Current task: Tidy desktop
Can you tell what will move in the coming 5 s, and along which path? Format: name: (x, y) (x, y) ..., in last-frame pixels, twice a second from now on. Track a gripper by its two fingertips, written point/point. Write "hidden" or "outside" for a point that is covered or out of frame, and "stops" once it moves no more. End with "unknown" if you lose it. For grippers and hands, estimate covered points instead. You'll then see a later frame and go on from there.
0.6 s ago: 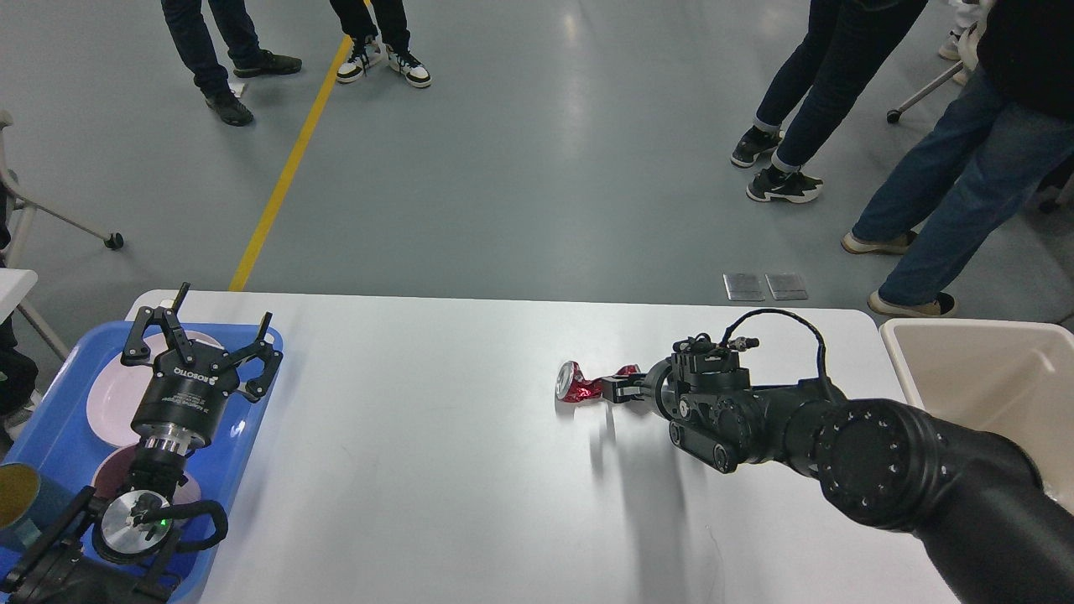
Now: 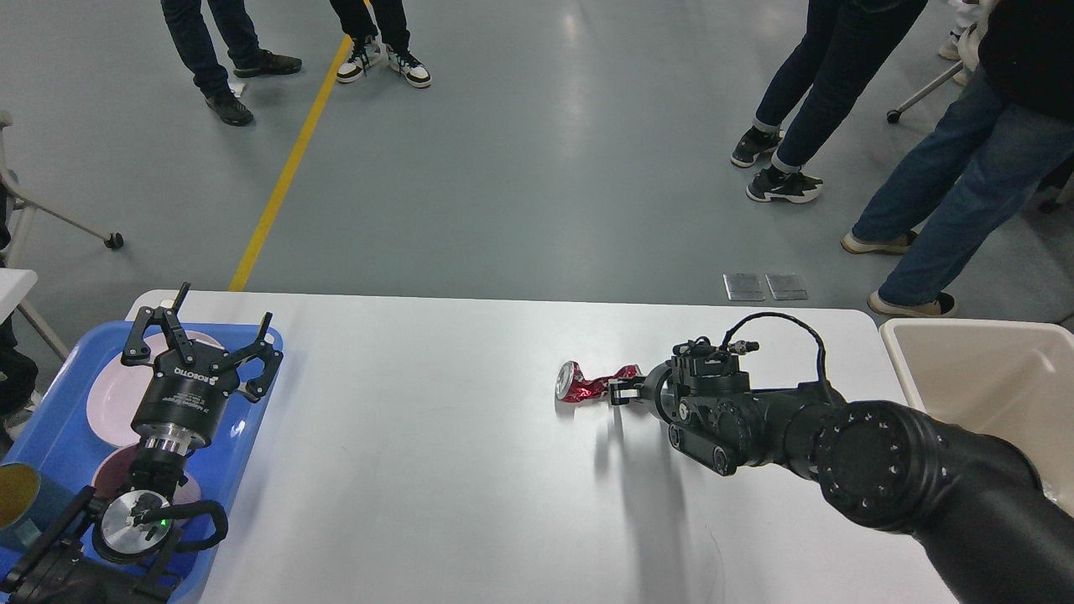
crushed red can: (599, 383) (606, 371) (613, 360) (626, 348) (654, 329) (731, 306) (863, 282) (1012, 334) (1050, 445) (1019, 472) (963, 473)
robot's right gripper: (627, 383)/(654, 381) (641, 392)/(641, 392) (638, 394)/(638, 394) (635, 388)/(635, 388) (690, 368)/(690, 368) (805, 343)/(805, 343) (876, 320)/(876, 320) outside (1057, 504)/(1057, 504) (1014, 506)/outside (1018, 488)/outside

